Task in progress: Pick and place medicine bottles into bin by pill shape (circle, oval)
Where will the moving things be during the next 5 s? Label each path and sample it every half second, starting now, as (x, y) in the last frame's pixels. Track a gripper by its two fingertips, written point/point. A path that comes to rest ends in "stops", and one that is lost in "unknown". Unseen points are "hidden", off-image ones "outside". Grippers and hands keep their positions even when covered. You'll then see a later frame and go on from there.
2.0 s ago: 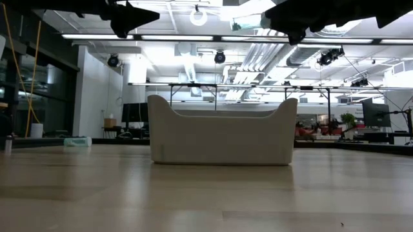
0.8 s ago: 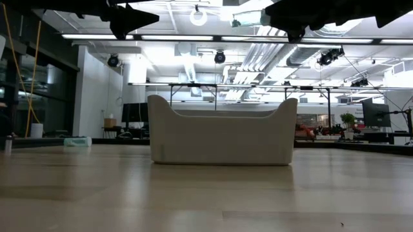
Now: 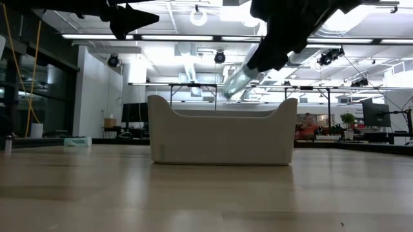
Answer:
translucent teal medicine bottle: (240, 81) (248, 118) (256, 122) (264, 126) hidden hidden hidden hidden hidden hidden hidden
robot's left gripper: (160, 18)/outside (160, 18)/outside (160, 19)/outside (160, 19)/outside (160, 19)/outside (159, 21)/(157, 1) (159, 20)/outside (159, 21)/(157, 1) (158, 27)/(159, 9) (104, 103)/(117, 105) (81, 126)/(90, 133)
robot's right gripper: (248, 69)/(246, 74) (252, 106)/(251, 109) (252, 104)/(251, 108) (274, 113)/(270, 116) (274, 112)/(270, 117) (258, 67)/(250, 75) (258, 3)/(254, 16) (256, 6)/(255, 17) stops

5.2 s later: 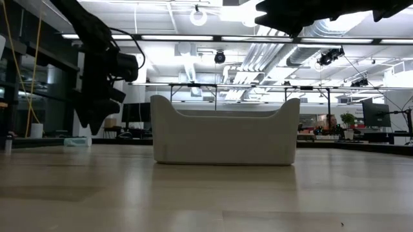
robot's left gripper: (84, 128)/(93, 134) (82, 137)/(86, 147) (85, 142)/(88, 148) (86, 139)/(88, 143) (86, 118)/(83, 122) (82, 123)/(69, 128) (85, 132)/(69, 139) (88, 137)/(73, 142) (85, 141)/(70, 144) (88, 142)/(73, 146) (87, 143)/(77, 145)

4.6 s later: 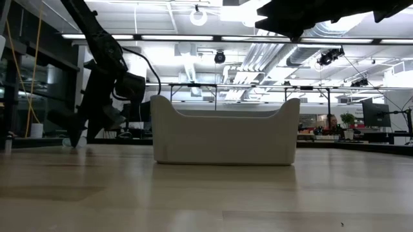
translucent teal medicine bottle: (75, 142) (85, 136) (95, 130) (105, 124) (141, 66) (177, 8) (178, 10) (179, 13) (185, 24) (194, 42) (202, 60)
robot's left gripper: (88, 142)/(74, 146) (87, 143)/(78, 145) (86, 143)/(80, 144) (105, 127)/(100, 129) (155, 72)/(155, 73) (176, 1)/outside (169, 5)/outside (169, 5)/outside (202, 27)/(202, 21) (202, 25)/(200, 20) (201, 34)/(199, 29)

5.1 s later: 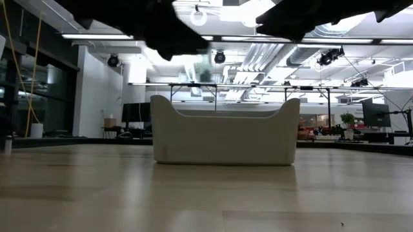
translucent teal medicine bottle: (204, 64) (205, 66) (206, 69) (208, 69) (211, 67) (208, 71) (199, 126) hidden hidden hidden hidden
robot's left gripper: (207, 49)/(206, 45) (213, 60)/(214, 54) (209, 54)/(210, 49) (212, 53)/(210, 50) (215, 57)/(215, 52) (214, 55)/(214, 49) (202, 84)/(202, 78) (227, 7)/outside outside outside outside
robot's right gripper: (256, 20)/(256, 29) (255, 16)/(257, 29) (256, 14)/(257, 27) (258, 23)/(258, 33) (258, 28)/(259, 37) (258, 30)/(261, 45) (261, 36)/(263, 51) (262, 6)/(260, 26) outside/(266, 12) (314, 35)/(322, 53) outside

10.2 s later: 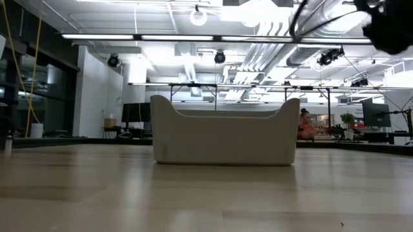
amber medicine bottle: hidden hidden hidden (235, 53) (241, 115) hidden hidden hidden hidden hidden hidden
robot's right gripper: outside outside outside (232, 52)/(240, 60) (233, 114)/(243, 116) (228, 117)/(243, 120) (232, 61)/(244, 69) outside/(276, 17) outside/(285, 15) outside outside

